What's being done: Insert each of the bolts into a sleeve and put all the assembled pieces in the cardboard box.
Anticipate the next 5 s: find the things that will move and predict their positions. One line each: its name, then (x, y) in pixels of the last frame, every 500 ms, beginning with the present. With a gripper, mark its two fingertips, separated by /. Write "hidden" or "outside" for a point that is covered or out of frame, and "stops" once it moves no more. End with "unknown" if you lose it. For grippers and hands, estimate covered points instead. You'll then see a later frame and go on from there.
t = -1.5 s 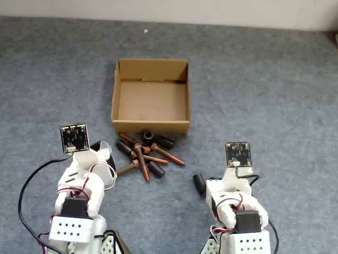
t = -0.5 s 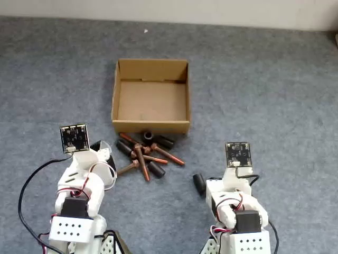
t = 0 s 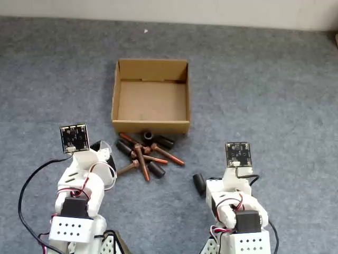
left gripper: (99, 141)/(102, 141) (98, 150)/(102, 149) (97, 159)/(101, 158) (96, 157)/(100, 156) (94, 153)/(97, 152) (94, 156)/(98, 156) stops
right gripper: (210, 179)/(214, 178) (212, 176)/(216, 175) (213, 174)/(217, 173) (214, 165)/(219, 162) (209, 162)/(215, 159) (196, 174)/(208, 170) (194, 179)/(210, 173) (192, 183)/(210, 176) (193, 184)/(209, 178) (193, 185)/(207, 179) (194, 185)/(206, 180)

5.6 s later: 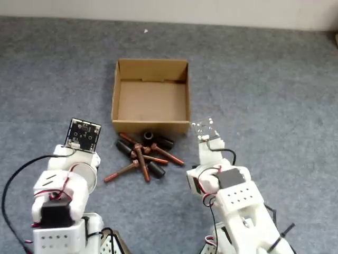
black sleeve: (197, 173) (203, 167) (203, 167) (196, 161) (188, 153) hidden hidden hidden hidden (143, 146) (161, 138)
copper bolt: (122, 171) (122, 171) hidden hidden hidden hidden hidden (139, 120) (142, 122) (143, 134) (161, 135)
left gripper: (83, 150)/(88, 150) (109, 156)/(123, 165) (118, 161)/(131, 172) (121, 149)/(131, 156) (123, 132)/(130, 133) (126, 127)/(136, 128) (130, 122)/(141, 123) (134, 117)/(147, 117) (137, 119)/(149, 120) (136, 123)/(160, 129) (102, 129)/(131, 134)
right gripper: (192, 174)/(203, 170) (198, 168)/(209, 165) (198, 167)/(209, 164) (190, 162)/(202, 159) (181, 156)/(194, 152) (167, 155)/(179, 148) (154, 155)/(164, 143) (140, 154)/(148, 139) (140, 154)/(150, 139) (142, 152)/(152, 138) (153, 140)/(167, 134)

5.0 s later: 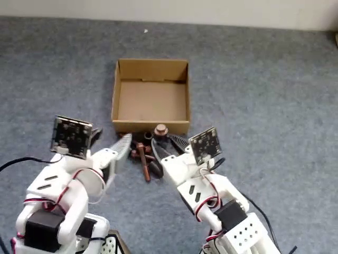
black sleeve: (161, 138) (167, 106) (173, 87) hidden (182, 102) stops
copper bolt: (161, 135) (167, 105) (173, 87) hidden (181, 105) stops
black sleeve: (156, 169) (156, 169) (156, 169) (156, 169) hidden hidden hidden hidden hidden (194, 146) (194, 145)
copper bolt: (144, 161) (144, 161) (144, 161) (144, 161) (144, 161) hidden hidden hidden hidden (141, 164) (136, 155)
left gripper: (102, 129)/(131, 134) (69, 147)/(97, 141) (70, 150)/(97, 146) (70, 150)/(97, 146) (70, 150)/(97, 146) (70, 150)/(97, 146) (73, 151)/(100, 147) (89, 154)/(117, 152) (106, 157)/(134, 157) (119, 158)/(146, 160) (122, 150)/(142, 152)
right gripper: (153, 140)/(167, 134) (159, 106)/(173, 103) (169, 94)/(183, 91) (168, 121)/(183, 116) (153, 164)/(169, 153) (150, 173)/(165, 162) (154, 169)/(164, 162) (167, 161)/(177, 157) (179, 154)/(190, 153) (189, 147)/(201, 149) (188, 146)/(201, 147)

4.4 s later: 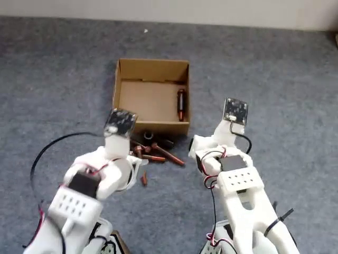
black sleeve: (194, 147) (194, 146) (194, 145) (189, 144) (164, 144) (148, 150) hidden hidden (150, 146) (163, 144) (173, 146)
copper bolt: (142, 166) (137, 157) (132, 149) (126, 136) (117, 115) (135, 118) (139, 122) (143, 125) (148, 137) (163, 141) (173, 144)
left gripper: (119, 159)/(147, 161) (121, 152)/(143, 154) (124, 144)/(138, 146) (123, 133)/(132, 134) (114, 114)/(126, 113) (131, 118)/(145, 118) (135, 121)/(149, 122) (139, 124)/(154, 125) (136, 126)/(159, 131) (111, 128)/(138, 131) (86, 148)/(103, 149)
right gripper: (189, 148)/(201, 149) (188, 146)/(201, 148) (188, 145)/(201, 146) (182, 144)/(195, 143) (157, 148)/(170, 140) (142, 160)/(153, 144) (144, 156)/(155, 141) (146, 153)/(156, 137) (148, 153)/(158, 136) (158, 147)/(170, 138) (166, 147)/(179, 141)

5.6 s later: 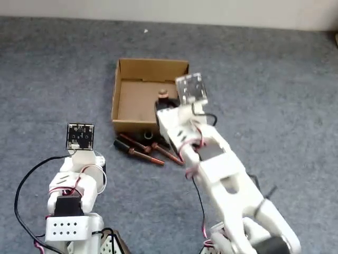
black sleeve: (164, 104) (166, 96) (168, 97) (169, 99) (170, 101) stops
copper bolt: (164, 103) (167, 97) (168, 98) (170, 100) (171, 103) stops
left gripper: (90, 152)/(97, 151) (86, 152)/(93, 152) (86, 152)/(92, 152) (86, 152)/(92, 152) (86, 152)/(92, 152) (86, 152)/(92, 152) (86, 152)/(92, 152) (86, 152)/(92, 152) (86, 152)/(92, 152) (91, 151)/(98, 151) (101, 148)/(107, 149)
right gripper: (156, 104)/(171, 99) (159, 97)/(173, 94) (159, 109)/(173, 104) (159, 126)/(174, 119) (159, 143)/(174, 133) (158, 146)/(172, 135) (163, 153)/(172, 145) (169, 174)/(179, 166) (169, 189)/(179, 180) (177, 178)/(187, 172) (190, 159)/(202, 157)

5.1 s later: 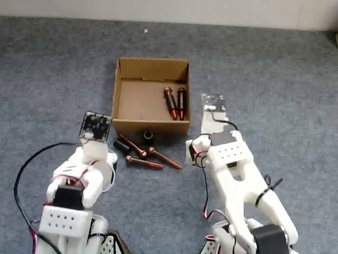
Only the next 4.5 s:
black sleeve: hidden (217, 152) (236, 153) (235, 153) (233, 152) (232, 152) (212, 148) (189, 151) (165, 153) (152, 151)
copper bolt: (165, 158) (165, 158) (165, 158) (165, 158) (160, 159) (160, 158) (143, 144) (129, 136) (124, 131) (131, 130)
left gripper: (103, 148)/(109, 148) (127, 146)/(138, 146) (148, 155)/(165, 153) (150, 155)/(168, 151) (154, 152)/(163, 150) (154, 150)/(162, 149) (138, 137)/(146, 136) (126, 129)/(135, 127) (117, 125)/(129, 120) (118, 123)/(131, 118)
right gripper: (192, 156)/(204, 154) (211, 149)/(223, 151) (231, 149)/(242, 154) (230, 149)/(242, 153) (228, 148)/(239, 153) (227, 148)/(239, 153) (206, 147)/(218, 147) (183, 152)/(195, 149) (159, 157)/(171, 149) (146, 158)/(158, 144)

